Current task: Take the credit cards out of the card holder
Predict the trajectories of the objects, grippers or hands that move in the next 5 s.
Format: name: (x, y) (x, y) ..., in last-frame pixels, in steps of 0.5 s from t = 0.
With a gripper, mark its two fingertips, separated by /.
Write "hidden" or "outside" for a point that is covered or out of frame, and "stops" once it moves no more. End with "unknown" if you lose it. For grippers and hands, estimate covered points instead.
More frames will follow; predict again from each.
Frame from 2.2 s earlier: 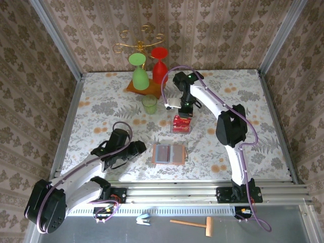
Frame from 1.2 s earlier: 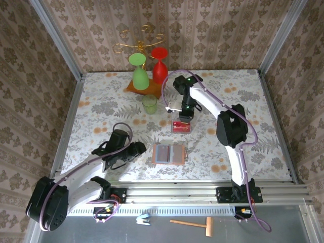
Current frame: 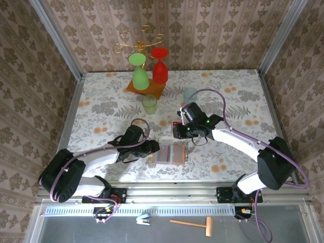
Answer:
robot's left gripper: (154, 151)/(159, 148) (154, 153)/(157, 151) (154, 154)/(155, 153) (154, 154)/(155, 154) (153, 154)/(154, 154) (153, 154)/(154, 154) (154, 147)/(156, 147) (158, 149)/(162, 147) (159, 150)/(163, 149) (161, 150)/(164, 148) (162, 149)/(167, 147)
robot's right gripper: (174, 134)/(177, 134) (171, 139)/(173, 139) (167, 145)/(167, 145) (164, 152)/(165, 152) (164, 154)/(167, 155) (165, 154)/(168, 155) (166, 155)/(168, 156) (166, 154)/(168, 155) (166, 154)/(168, 155) (166, 151)/(169, 152) (173, 144)/(175, 145)

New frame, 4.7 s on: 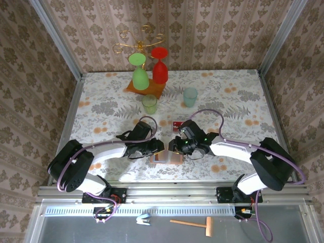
robot's left gripper: (161, 150)/(164, 149) (165, 148)/(170, 146) (172, 149)/(178, 147) (172, 149)/(178, 147) (164, 149)/(170, 146) (157, 152)/(161, 150) (154, 152)/(156, 150) stops
robot's right gripper: (169, 149)/(171, 150) (177, 143)/(180, 144) (184, 142)/(186, 144) (184, 143)/(187, 144) (175, 146)/(177, 147) (168, 149)/(170, 150) (163, 149)/(166, 149) (164, 150)/(166, 150) (163, 149)/(166, 150) (163, 150)/(166, 151) (165, 151)/(168, 152)

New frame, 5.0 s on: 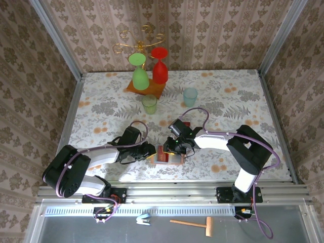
red VIP card: (163, 154) (164, 154) (165, 154) (165, 154) (165, 154) (166, 154) (166, 154) (167, 153) (170, 152) (173, 149) (176, 140)
robot's left gripper: (154, 153)/(156, 152) (154, 153)/(156, 152) (156, 149)/(158, 148) (160, 153)/(161, 152) (160, 153)/(160, 153) (160, 153)/(160, 153) (160, 153)/(160, 153) (160, 153)/(160, 153) (159, 154)/(160, 154) (158, 153)/(159, 152) (156, 146)/(158, 145)
robot's right gripper: (165, 151)/(168, 152) (166, 151)/(170, 151) (167, 146)/(170, 147) (168, 149)/(171, 150) (169, 151)/(172, 152) (168, 152)/(171, 153) (169, 152)/(170, 152) (169, 151)/(170, 151) (174, 150)/(175, 151) (177, 149)/(178, 149) (179, 134)/(179, 134)

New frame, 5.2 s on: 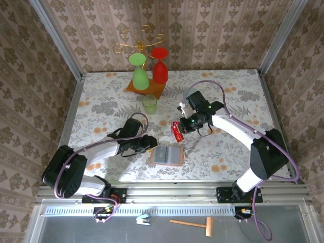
red VIP card: (178, 133) (181, 123) (183, 118) (183, 120) (182, 123) (182, 124) stops
robot's left gripper: (153, 147)/(157, 145) (151, 150)/(156, 147) (150, 152)/(156, 149) (149, 151)/(155, 147) (147, 149)/(153, 146) (147, 149)/(152, 145) (146, 149)/(152, 145) (147, 148)/(153, 144) (150, 149)/(156, 145) (151, 155)/(157, 152) (151, 153)/(156, 150)
robot's right gripper: (180, 130)/(180, 130) (183, 121)/(183, 121) (184, 114)/(184, 114) (183, 115)/(183, 115) (183, 118)/(183, 118) (183, 121)/(183, 121) (183, 122)/(183, 120) (181, 117)/(182, 115) (168, 126)/(171, 124) (171, 134)/(174, 134) (172, 143)/(174, 143)

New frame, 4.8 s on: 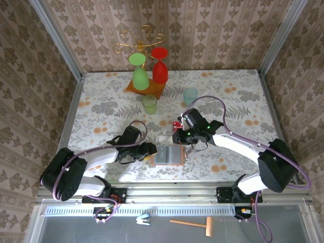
robot's right gripper: (173, 140)/(175, 140) (168, 146)/(169, 146) (165, 152)/(167, 153) (161, 153)/(164, 154) (159, 154)/(163, 155) (161, 155)/(165, 156) (163, 155)/(167, 156) (166, 155)/(169, 156) (163, 154)/(166, 155) (163, 155)/(166, 156) (166, 155)/(169, 156)

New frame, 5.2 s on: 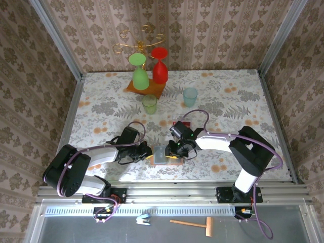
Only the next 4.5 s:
robot's left gripper: (152, 154)/(152, 154) (152, 154)/(152, 154) (152, 154)/(153, 154) (152, 154)/(153, 154) (151, 154)/(152, 153) (156, 151)/(159, 149) (156, 153)/(160, 151) (156, 153)/(159, 151) (157, 153)/(160, 151) (161, 148)/(165, 146)
robot's right gripper: (167, 155)/(171, 156) (168, 155)/(170, 155) (163, 154)/(165, 155) (165, 154)/(168, 155) (165, 154)/(168, 155) (165, 154)/(167, 155) (165, 154)/(167, 155) (165, 154)/(167, 155) (165, 154)/(167, 155) (168, 148)/(171, 150)

